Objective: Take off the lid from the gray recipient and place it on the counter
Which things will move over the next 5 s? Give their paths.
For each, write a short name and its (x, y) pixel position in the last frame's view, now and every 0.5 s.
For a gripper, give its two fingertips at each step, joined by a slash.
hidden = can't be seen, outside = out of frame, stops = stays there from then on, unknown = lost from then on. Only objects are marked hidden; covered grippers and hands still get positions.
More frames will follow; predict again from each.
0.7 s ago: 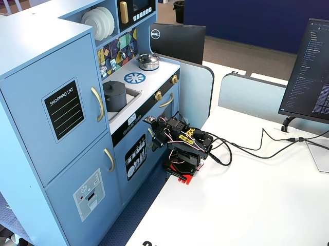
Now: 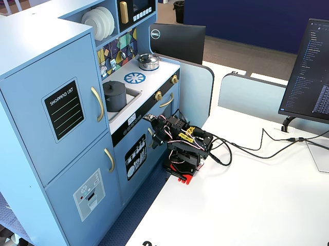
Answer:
gray round lid: (113, 88) (113, 88) (113, 88) (113, 88) (113, 88) (113, 88) (113, 88) (113, 86) (119, 77) (135, 70) (145, 73)
black robot gripper: (153, 149)/(152, 147) (132, 103)/(136, 100) (122, 92)/(128, 88) (115, 90)/(122, 84) (108, 88)/(115, 82) (106, 89)/(110, 82) (107, 88)/(109, 83) (108, 85)/(110, 82) (116, 76)/(118, 73) (132, 69)/(135, 67) (142, 72)/(144, 70)

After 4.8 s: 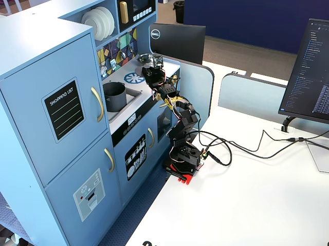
gray round lid: (145, 71) (145, 76) (145, 80) (145, 84) stops
black robot gripper: (142, 70)/(144, 69) (142, 75)/(144, 73) (142, 79)/(144, 78) (141, 84)/(144, 82) (141, 80)/(147, 79) (141, 77)/(149, 75) (143, 90)/(151, 89) (149, 129)/(152, 127) (153, 152)/(152, 149) stops

